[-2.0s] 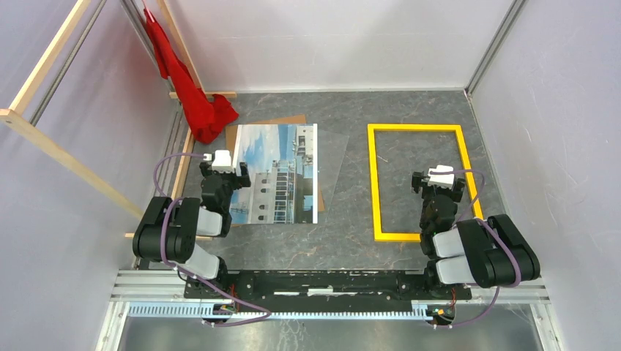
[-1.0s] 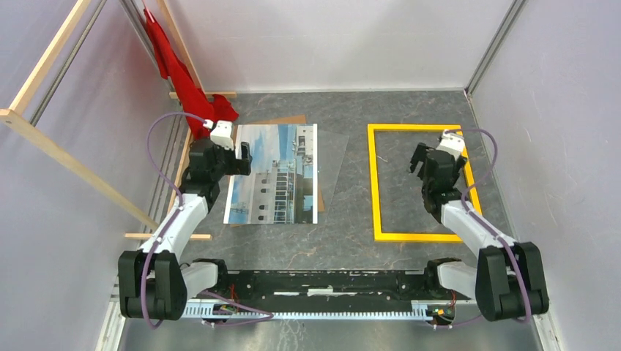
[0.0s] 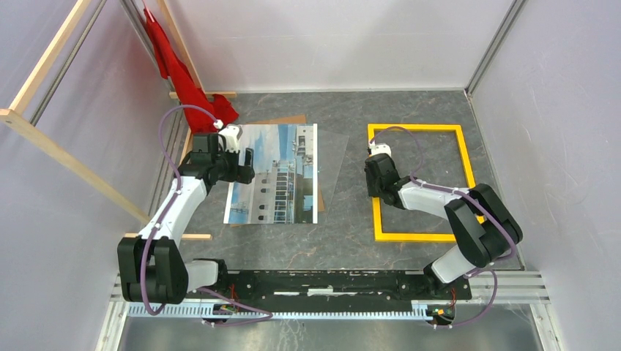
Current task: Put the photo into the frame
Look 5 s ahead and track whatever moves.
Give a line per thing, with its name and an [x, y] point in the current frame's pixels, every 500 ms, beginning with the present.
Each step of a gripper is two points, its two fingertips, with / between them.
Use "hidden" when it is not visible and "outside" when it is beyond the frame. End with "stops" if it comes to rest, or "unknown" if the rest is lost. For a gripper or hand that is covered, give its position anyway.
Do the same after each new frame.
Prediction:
yellow wooden picture frame: [423, 180] [406, 164] [378, 138] [355, 143] [342, 146] [338, 161] [366, 174] [366, 174] [366, 174] [365, 173] [358, 169]
robot's left gripper: [229, 169]/[253, 174] [239, 166]/[263, 173] [259, 160]/[282, 170] [262, 156]/[286, 165] [263, 156]/[286, 165] [278, 147]/[300, 151] [278, 154]/[301, 158] [254, 164]/[277, 165] [251, 168]/[274, 170] [250, 169]/[274, 172] [252, 176]/[275, 180]
robot's right gripper: [372, 187]/[379, 186] [356, 162]/[361, 162] [339, 129]/[342, 131] [328, 134]/[330, 136] [351, 118]/[355, 128] [364, 111]/[372, 122] [346, 157]/[365, 162] [321, 193]/[339, 186] [319, 195]/[336, 188] [319, 198]/[332, 193] [321, 196]/[325, 195]

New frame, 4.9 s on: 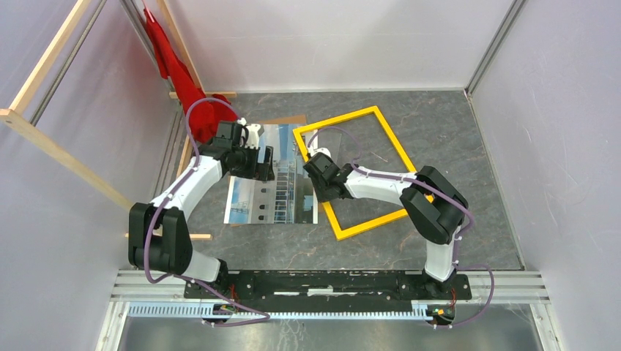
yellow wooden picture frame: [361, 171] [351, 166] [338, 154] [325, 146] [332, 141] [346, 137] [365, 138] [378, 145] [371, 164] [370, 169] [370, 172]
clear plastic sheet: [294, 174] [292, 174] [292, 174] [291, 174] [288, 174] [287, 174] [287, 174] [285, 174] [274, 173] stops
robot's left gripper: [250, 174]/[273, 178] [256, 175]/[278, 181] [272, 155]/[294, 162] [279, 133]/[302, 139] [298, 118]/[321, 124] [311, 113]/[334, 119] [309, 127]/[331, 134] [297, 160]/[317, 170] [307, 160]/[325, 177] [300, 158]/[318, 176] [299, 158]/[316, 177]
robot's right gripper: [321, 196]/[325, 195] [309, 182]/[313, 181] [305, 153]/[309, 154] [303, 147]/[305, 149] [308, 134]/[318, 143] [333, 134]/[348, 134] [372, 131]/[383, 130] [408, 142]/[416, 142] [416, 177]/[422, 175] [424, 188]/[430, 186] [423, 193]/[429, 191]

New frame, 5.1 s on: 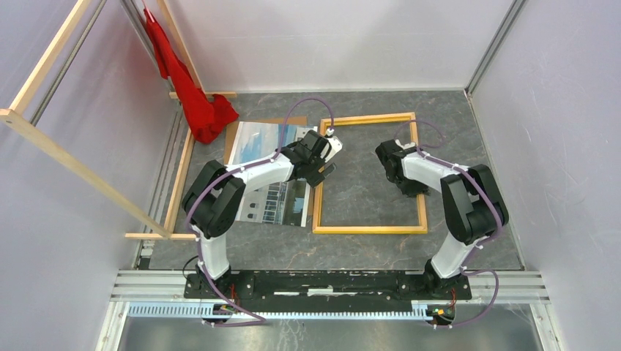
clear plastic sheet: [271, 173] [271, 173] [271, 173] [271, 173] [271, 173] [271, 173] [271, 173] [270, 171] [267, 170] [280, 165] [312, 157]
robot's left gripper: [299, 159]/[315, 177] [301, 163]/[317, 182] [298, 155]/[315, 174] [219, 141]/[243, 153] [206, 156]/[229, 168] [206, 161]/[227, 173] stops
robot's right gripper: [423, 195]/[430, 193] [424, 201]/[442, 197] [404, 178]/[432, 177] [321, 155]/[344, 153] [300, 175]/[322, 176] [299, 175]/[321, 177] [295, 173]/[315, 177] [294, 171]/[314, 175] [292, 166]/[308, 173] [288, 162]/[297, 170] [293, 164]/[293, 164]

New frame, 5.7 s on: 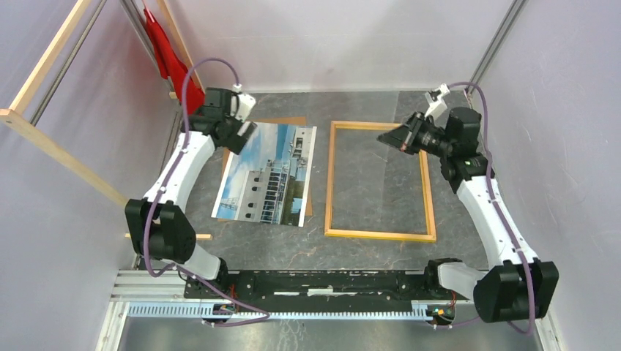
yellow wooden picture frame: [379, 179] [379, 179] [379, 179] [379, 179] [379, 179] [377, 179] [371, 180] [360, 180] [353, 179] stops
photo of a building: [267, 173] [267, 173] [267, 173] [267, 173] [267, 173] [266, 173] [263, 172] [256, 171] stops
clear plastic sheet: [355, 145] [378, 155] [391, 161] [411, 148] [411, 147] [405, 147] [395, 147] [384, 148] [376, 147] [367, 142] [353, 164]
robot's left gripper: [214, 131]/[238, 145] [280, 153]/[298, 169] [299, 159]/[317, 174] [310, 163]/[327, 178] [314, 167]/[332, 181] [318, 175]/[333, 188] [310, 172]/[323, 185] [298, 168]/[312, 182] [290, 160]/[308, 176] [256, 131]/[278, 142] [239, 142]/[263, 151]
robot's right gripper: [378, 137]/[378, 137] [409, 158]/[409, 158] [423, 162]/[423, 162] [446, 145]/[446, 145] [447, 145]/[447, 145] [439, 147]/[439, 147] [426, 145]/[426, 145] [418, 145]/[418, 145] [413, 145]/[413, 145] [400, 131]/[400, 131] [380, 157]/[380, 157]

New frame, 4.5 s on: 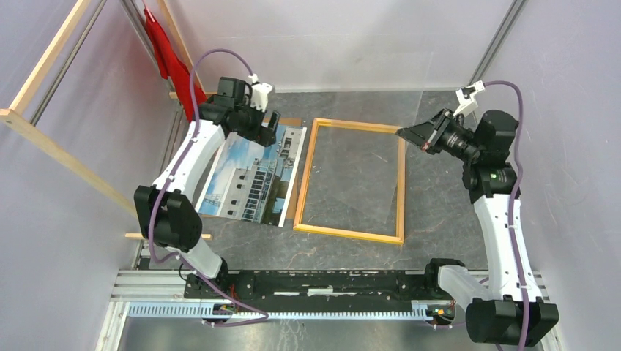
clear plastic sheet: [367, 142] [352, 166] [347, 176] [348, 178] [349, 178] [350, 177] [352, 177] stops
robot's left gripper: [253, 130]/[276, 141] [239, 142]/[263, 152] [239, 149]/[263, 159] [240, 158]/[263, 168] [239, 158]/[262, 169] [239, 159]/[262, 170] [239, 159]/[262, 170] [239, 160]/[262, 171] [239, 160]/[262, 171] [240, 160]/[263, 171] [250, 161]/[271, 173]
robot's right gripper: [398, 131]/[398, 131] [379, 159]/[379, 159] [376, 173]/[376, 173] [377, 172]/[377, 172] [381, 168]/[381, 168] [383, 169]/[383, 169] [386, 168]/[386, 168] [389, 166]/[389, 166] [390, 168]/[390, 168] [391, 165]/[391, 165] [389, 162]/[389, 162]

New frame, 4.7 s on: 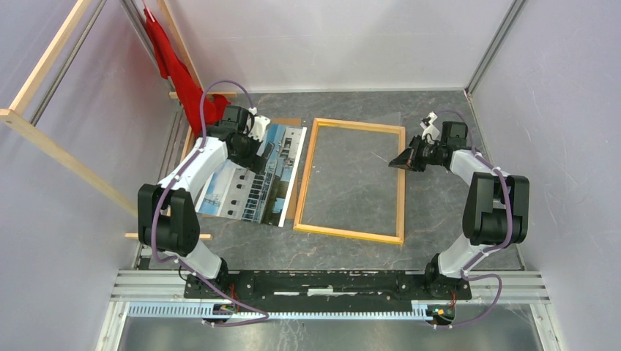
robot's left gripper: [241, 160]/[263, 171] [256, 163]/[276, 176] [268, 169]/[287, 184] [273, 170]/[291, 185] [274, 171]/[292, 186] [274, 172]/[291, 187] [274, 172]/[291, 188] [276, 174]/[293, 189] stops

